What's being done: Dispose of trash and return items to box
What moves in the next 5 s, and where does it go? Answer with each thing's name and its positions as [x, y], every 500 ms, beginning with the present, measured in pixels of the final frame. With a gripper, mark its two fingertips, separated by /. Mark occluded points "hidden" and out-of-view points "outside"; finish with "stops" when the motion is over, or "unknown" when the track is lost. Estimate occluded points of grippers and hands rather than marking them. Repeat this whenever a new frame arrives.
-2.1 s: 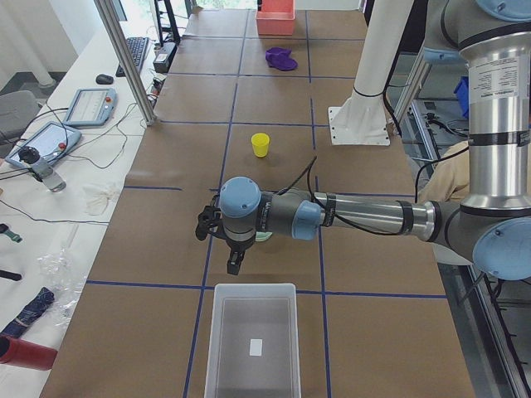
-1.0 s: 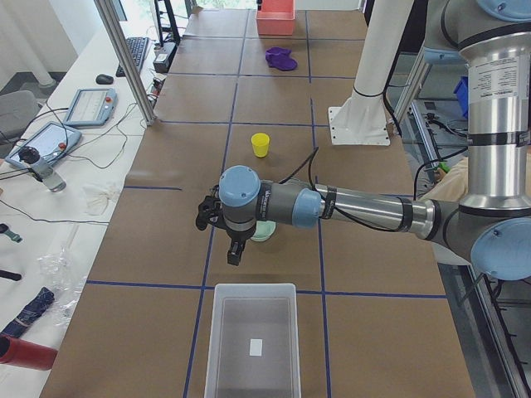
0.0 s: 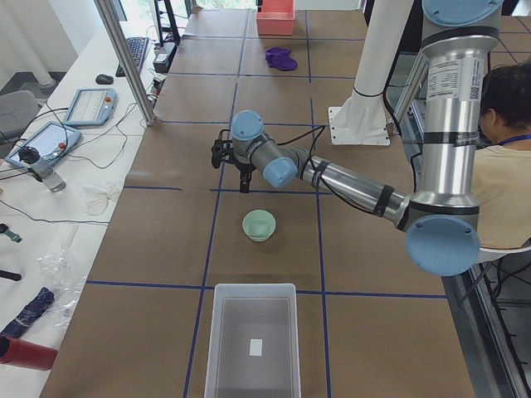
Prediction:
yellow cup: hidden hidden [261, 144] [261, 142] [262, 139] [263, 136] [255, 173] [247, 214] hidden hidden hidden
robot's left gripper: [245, 190]/[249, 167] [259, 153]/[258, 134] [263, 154]/[262, 138] [266, 158]/[265, 143] [266, 160]/[266, 149] [265, 146]/[265, 146] [247, 137]/[247, 136] [239, 197]/[240, 196] [234, 292]/[235, 291] [249, 329]/[249, 328] [260, 326]/[260, 325]
robot's right gripper: [261, 14]/[259, 8] [260, 16]/[258, 10] [261, 18]/[258, 12] [261, 18]/[259, 12] [261, 19]/[259, 13] [262, 20]/[259, 14] [261, 23]/[258, 18] [261, 26]/[258, 21] stops

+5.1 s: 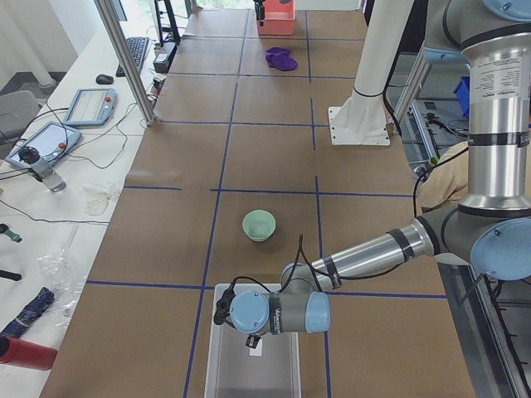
purple cloth: [281, 59] [281, 59] [281, 59] [281, 59] [281, 59] [281, 59] [278, 52] [273, 40] hidden hidden hidden
robot's left gripper: [261, 326]/[262, 325] [265, 327]/[266, 324] [255, 327]/[262, 309] [226, 294]/[236, 265] [223, 260]/[230, 233] [232, 238]/[237, 213] [243, 229]/[247, 206] [249, 222]/[252, 200] [251, 222]/[254, 200] [252, 223]/[255, 201] [255, 226]/[257, 205]
robot's right gripper: [262, 28]/[259, 22] [263, 29]/[260, 24] [262, 30]/[260, 24] [265, 41]/[265, 35] [273, 54]/[274, 48] [276, 61]/[277, 55] [277, 62]/[278, 60] [272, 42]/[272, 42] [270, 11]/[270, 11] outside outside

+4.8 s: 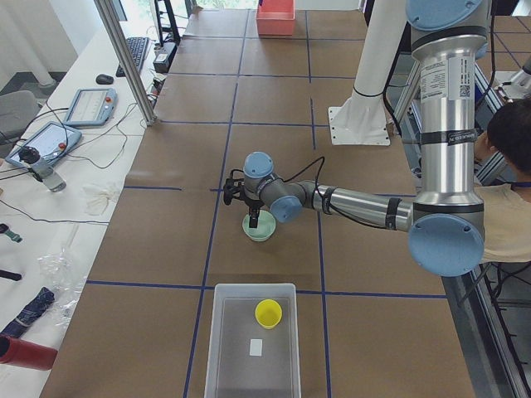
light green bowl: [259, 226] [259, 224] [259, 223] [259, 222] [257, 222] [239, 245] [228, 309] [232, 360] [240, 371] [248, 376] [252, 376]
robot's left gripper: [253, 225]/[255, 204] [256, 226]/[258, 205] [259, 224]/[260, 205] [259, 216]/[259, 212] [262, 200]/[262, 199] [242, 217]/[242, 216] [235, 295]/[235, 294] [243, 354]/[243, 353] [250, 360]/[250, 358] [249, 361]/[252, 350] [234, 349]/[245, 319]
robot's right gripper: outside outside outside outside outside [263, 1]/outside [260, 5]/[260, 0] stops

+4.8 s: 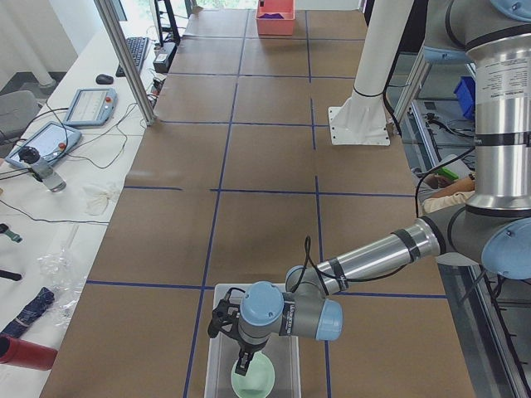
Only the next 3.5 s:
robot's left gripper: [243, 363]/[252, 337] [227, 298]/[237, 268] [238, 257]/[245, 229] [244, 251]/[252, 224] [247, 249]/[254, 222] [256, 251]/[258, 224] [266, 254]/[267, 226] [259, 249]/[260, 220]

